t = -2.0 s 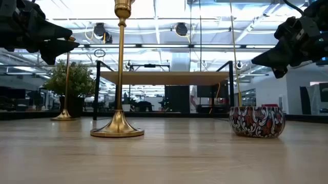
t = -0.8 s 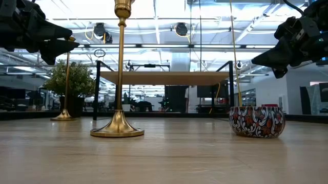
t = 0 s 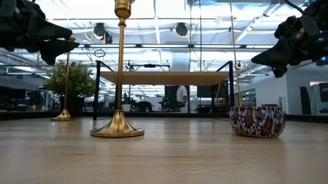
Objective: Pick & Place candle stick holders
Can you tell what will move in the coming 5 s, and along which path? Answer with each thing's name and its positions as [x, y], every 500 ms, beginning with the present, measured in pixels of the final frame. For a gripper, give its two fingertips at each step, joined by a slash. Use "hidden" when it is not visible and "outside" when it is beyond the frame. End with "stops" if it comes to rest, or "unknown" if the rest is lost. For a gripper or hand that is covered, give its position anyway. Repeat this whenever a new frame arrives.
robot's left gripper: [79, 45]/[73, 34] [79, 45]/[73, 34] [79, 34]/[75, 17] [74, 1]/outside outside [55, 23]/[59, 17] [54, 31]/[57, 27] [54, 31]/[56, 28] [56, 31]/[62, 27] [62, 31]/[70, 29] [65, 37]/[72, 37]

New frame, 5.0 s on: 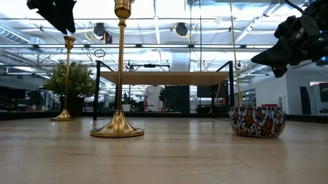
robot's left gripper: [65, 36]/[73, 36] [58, 46]/[67, 47] [63, 43]/[72, 45] [66, 43]/[75, 44] [68, 41]/[78, 42] [69, 41]/[78, 42] [70, 40]/[79, 40] [70, 40]/[79, 40] [73, 40]/[76, 40] stops

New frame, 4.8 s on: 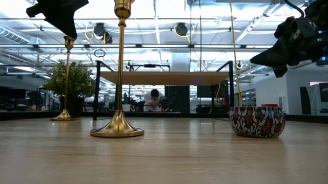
robot's left gripper: [76, 40]/[76, 40] [75, 39]/[75, 39] [74, 37]/[74, 37] [73, 33]/[74, 33] [66, 34]/[66, 34] [60, 37]/[66, 35] [58, 40]/[73, 32] [54, 50]/[70, 49] [56, 46]/[74, 48] [56, 47]/[76, 50] [57, 49]/[77, 53]

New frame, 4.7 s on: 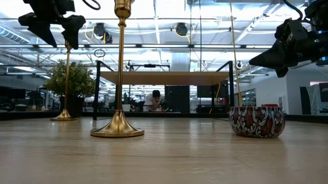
brass candlestick holder: [67, 80] [67, 80] [67, 80] [66, 80] [64, 79] [67, 66] [73, 45] [80, 23] [104, 17] [123, 22] [130, 34]
robot's left gripper: [56, 48]/[76, 51] [56, 51]/[77, 55] [57, 56]/[78, 60] [61, 56]/[77, 58] [69, 57]/[74, 57] [74, 51]/[79, 51] [78, 26]/[83, 25] [82, 3]/[86, 1] outside outside [127, 13]/[131, 12]

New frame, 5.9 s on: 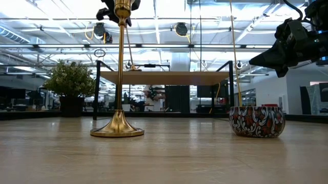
robot's left gripper: [127, 27]/[131, 26] [133, 28]/[137, 27] [133, 32]/[136, 32] [131, 34]/[135, 33] [131, 33]/[135, 33] [131, 34]/[135, 33] [130, 33]/[134, 33] [129, 33]/[136, 33] [128, 33]/[137, 33] [126, 34]/[139, 33] [125, 32]/[139, 31]

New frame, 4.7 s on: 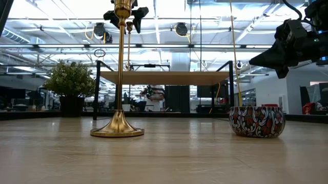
robot's left gripper: [126, 33]/[139, 33] [123, 27]/[137, 26] [124, 12]/[137, 6] [124, 1]/outside outside outside outside outside outside outside outside

